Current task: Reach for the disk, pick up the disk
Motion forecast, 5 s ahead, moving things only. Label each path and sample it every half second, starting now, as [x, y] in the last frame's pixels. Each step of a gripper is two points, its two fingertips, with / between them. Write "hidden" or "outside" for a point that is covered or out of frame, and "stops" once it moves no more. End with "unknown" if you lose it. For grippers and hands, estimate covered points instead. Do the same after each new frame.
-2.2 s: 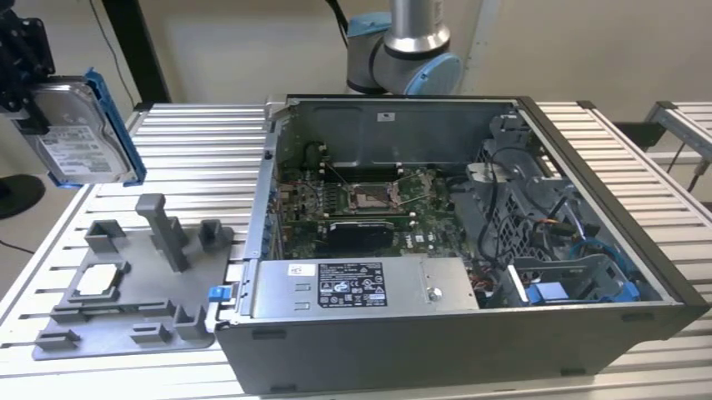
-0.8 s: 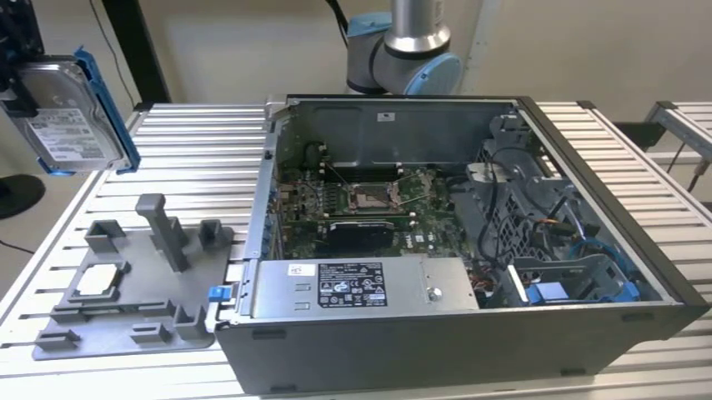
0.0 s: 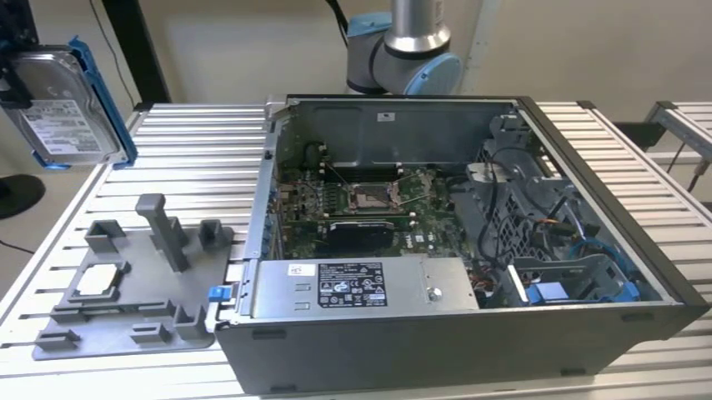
hard disk in blue caddy: [63, 107] [61, 102] [59, 97] [57, 92] [54, 86] [52, 81] [48, 74] [44, 67] [40, 62] [38, 57] [36, 53]
black robot gripper: [18, 106]/[26, 101] [15, 101]/[23, 96] [12, 95]/[20, 91] [9, 90]/[16, 86] [6, 85]/[13, 81] [2, 79]/[9, 75] [0, 72]/[4, 68] outside outside outside outside

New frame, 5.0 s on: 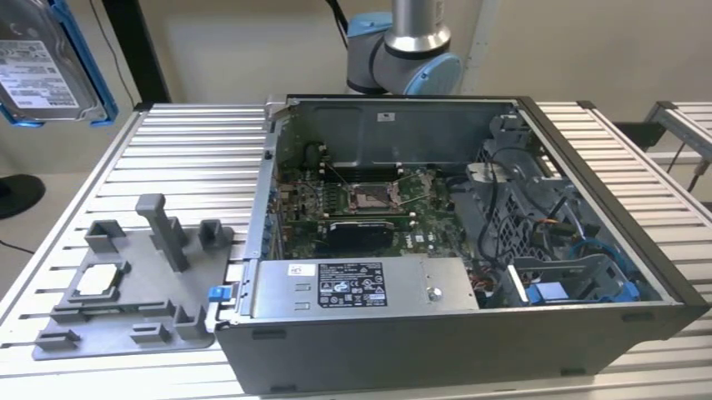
hard disk in blue caddy: [36, 53] [36, 53] [40, 53] [46, 53] [53, 53] [62, 53] [72, 53] [83, 53] [95, 53] [105, 53] [115, 53]
black robot gripper: outside outside outside outside [1, 48]/[9, 44] [10, 48]/[18, 44] [21, 48]/[29, 44] [33, 48]/[41, 44] [45, 48]/[52, 44] [57, 48]/[64, 44] [69, 48]/[75, 44]

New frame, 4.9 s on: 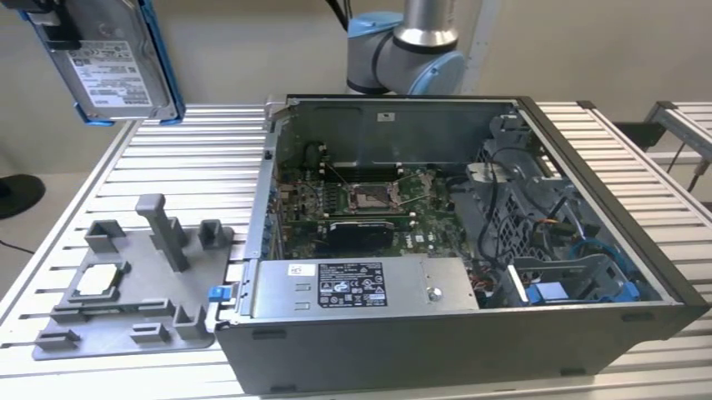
hard disk in blue caddy: [113, 53] [122, 53] [130, 53] [139, 53] [148, 53] [157, 53] [167, 53] [179, 53] [191, 53] [203, 53] [216, 53]
black robot gripper: [67, 48]/[73, 44] [76, 48]/[82, 44] [85, 48]/[92, 44] [95, 48]/[101, 44] [105, 48]/[111, 44] [115, 48]/[121, 44] [126, 48]/[132, 44] [139, 48]/[144, 44] [152, 48]/[157, 44] [165, 48]/[170, 44] [179, 48]/[184, 44]

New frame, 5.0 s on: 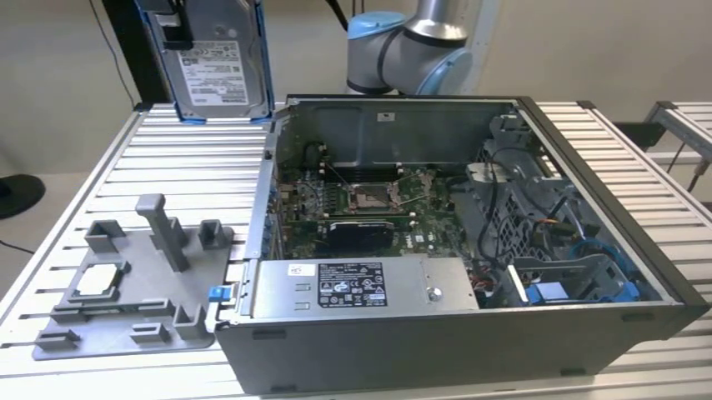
hard disk in blue caddy: [216, 53] [229, 53] [241, 53] [254, 53] [266, 53] [278, 53] [290, 53] [301, 53] [315, 53] [328, 53] [341, 53]
black robot gripper: [179, 48]/[184, 44] [193, 48]/[196, 44] [206, 48]/[210, 44] [220, 48]/[224, 44] [233, 48]/[236, 44] [246, 48]/[248, 44] [259, 48]/[261, 44] [271, 48]/[272, 44] [286, 48]/[287, 44] [301, 48]/[302, 44] [315, 48]/[316, 44]

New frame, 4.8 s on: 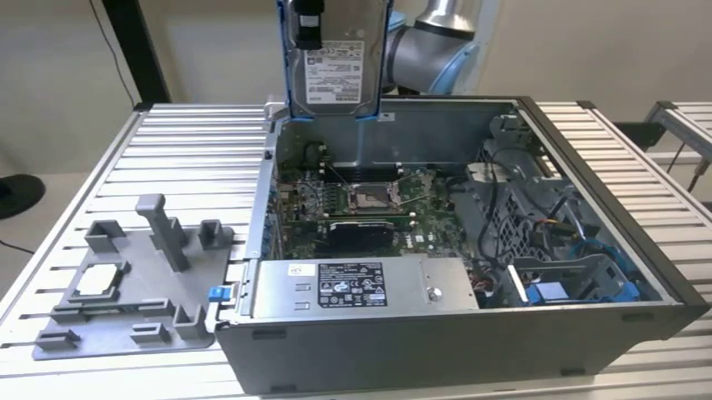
hard disk in blue caddy: [336, 53] [349, 53] [362, 53] [374, 53] [386, 53] [398, 53] [410, 53] [421, 53] [433, 53] [444, 53] [455, 53]
black robot gripper: [309, 48]/[310, 44] [323, 48]/[324, 44] [337, 48]/[337, 44] [349, 48]/[349, 44] [362, 48]/[362, 44] [375, 48]/[374, 44] [388, 48]/[386, 44] [400, 48]/[399, 44] [413, 48]/[411, 44] [425, 48]/[423, 44] [436, 48]/[434, 44]

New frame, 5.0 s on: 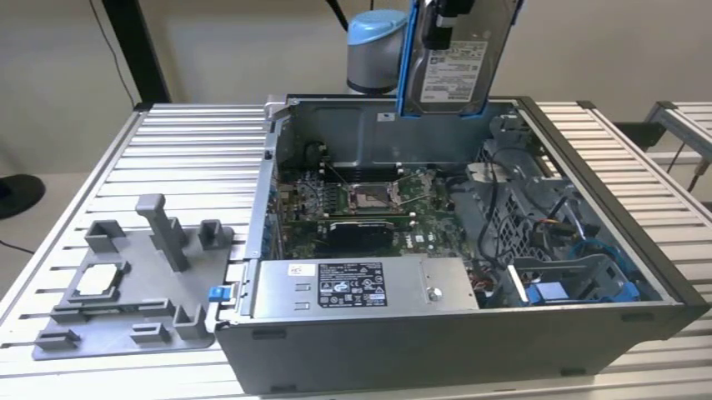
hard disk in blue caddy: [455, 53] [467, 53] [478, 53] [489, 53] [498, 53] [505, 53] [511, 54] [515, 55] stops
black robot gripper: [436, 48]/[434, 44] [449, 48]/[447, 44] [461, 48]/[459, 44] [474, 48]/[471, 44] [482, 48]/[479, 44] [489, 48]/[486, 44] [495, 48]/[492, 45] [499, 49]/[496, 46] stops

